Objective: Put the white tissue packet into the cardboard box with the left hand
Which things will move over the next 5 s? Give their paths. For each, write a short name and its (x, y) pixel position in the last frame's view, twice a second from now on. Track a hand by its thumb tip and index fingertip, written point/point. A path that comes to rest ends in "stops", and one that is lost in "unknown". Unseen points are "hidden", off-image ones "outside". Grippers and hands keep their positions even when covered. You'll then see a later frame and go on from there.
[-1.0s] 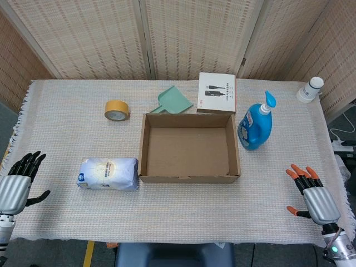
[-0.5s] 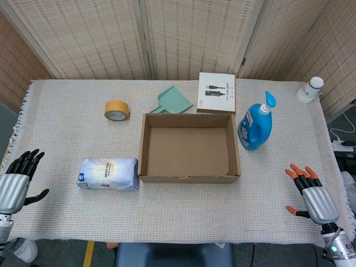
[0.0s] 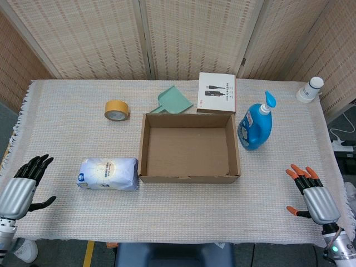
white tissue packet: (108, 174) (108, 174) (108, 174) (108, 174) (108, 174) (108, 174) (107, 174) (97, 164) (104, 146) (134, 138) (170, 141)
left robot hand: (55, 197)/(53, 158) (90, 200)/(93, 162) (107, 195)/(117, 160) (113, 192)/(124, 158) (111, 188)/(122, 155) (109, 189)/(120, 155) (107, 186)/(116, 161) (98, 177)/(106, 150) (105, 160)/(116, 132) (132, 153)/(146, 123) (165, 157)/(181, 127)
right robot hand: (288, 207)/(286, 170) (288, 207)/(287, 170) (289, 205)/(289, 169) (290, 204)/(290, 167) (291, 204)/(291, 167) (291, 203)/(291, 166) (291, 203)/(292, 166) (292, 203)/(293, 166) (294, 202)/(295, 164) (296, 200)/(299, 163) (298, 199)/(302, 162)

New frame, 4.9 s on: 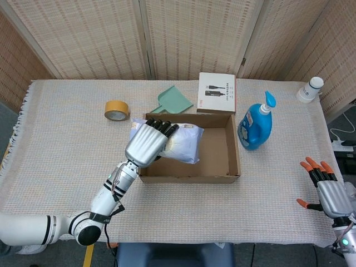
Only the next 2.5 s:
white tissue packet: (166, 141) (183, 142) (189, 144) (198, 150) (200, 154) (200, 154)
left robot hand: (162, 156)/(178, 126) (179, 157)/(194, 129) (186, 158)/(199, 130) (169, 143)/(182, 109) (116, 134)/(122, 98) (68, 154)/(65, 117)

